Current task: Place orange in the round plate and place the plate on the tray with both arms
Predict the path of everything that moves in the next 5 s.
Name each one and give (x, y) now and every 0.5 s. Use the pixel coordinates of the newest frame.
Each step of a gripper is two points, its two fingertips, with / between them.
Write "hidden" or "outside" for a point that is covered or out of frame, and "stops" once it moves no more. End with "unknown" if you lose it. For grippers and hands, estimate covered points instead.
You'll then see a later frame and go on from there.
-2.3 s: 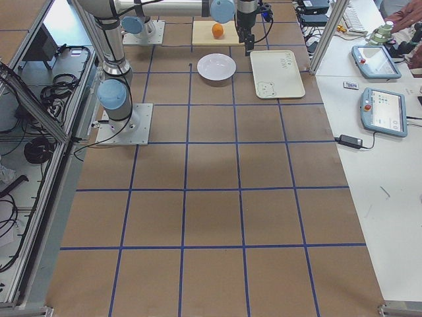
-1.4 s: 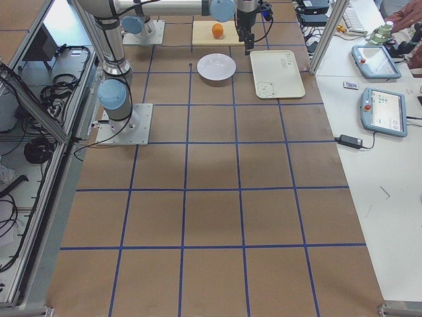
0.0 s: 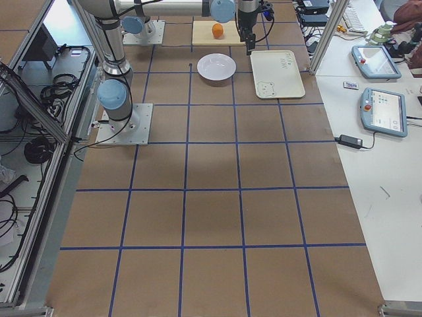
orange: (218, 30) (218, 30) (218, 30) (218, 30) (218, 30) (218, 30) (218, 30) (218, 30) (219, 30) (222, 30) (219, 42)
robot's left gripper: outside outside outside outside (218, 5)/(220, 14) (219, 13)/(220, 23) (220, 19)/(221, 29) (217, 23)/(218, 33) (216, 25)/(218, 33) (220, 24)/(221, 30) (214, 37)/(217, 43)

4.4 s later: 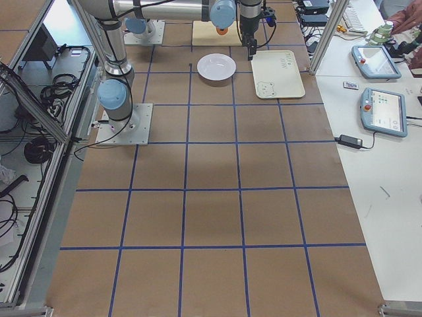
orange: (222, 28) (219, 40) (217, 50) (217, 55) (216, 60) (216, 63) hidden hidden hidden hidden hidden
robot's left gripper: (220, 24)/(221, 30) (215, 34)/(218, 40) (214, 48)/(218, 54) (215, 56)/(219, 62) (220, 51)/(224, 59) (229, 26)/(235, 33) outside/(229, 5) outside outside outside outside
robot's right gripper: (245, 47)/(250, 60) (245, 48)/(250, 61) (244, 51)/(248, 64) (243, 54)/(247, 67) (238, 62)/(241, 76) (226, 69)/(228, 84) (217, 72)/(218, 87) (215, 72)/(215, 87) (215, 74)/(215, 84) (214, 76)/(214, 78) (215, 70)/(215, 71)

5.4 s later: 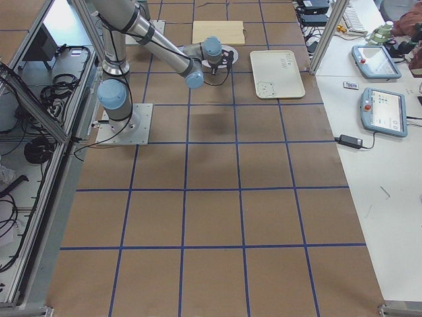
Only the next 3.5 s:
white round plate: (219, 56) (239, 59) (259, 62) (276, 64) stops
robot's right gripper: (218, 65)/(218, 67) (242, 61)/(242, 62) (267, 68)/(266, 69) (273, 75)/(272, 76) (280, 72)/(275, 84) (279, 80)/(278, 94) (259, 59)/(260, 72) (231, 39)/(233, 52)

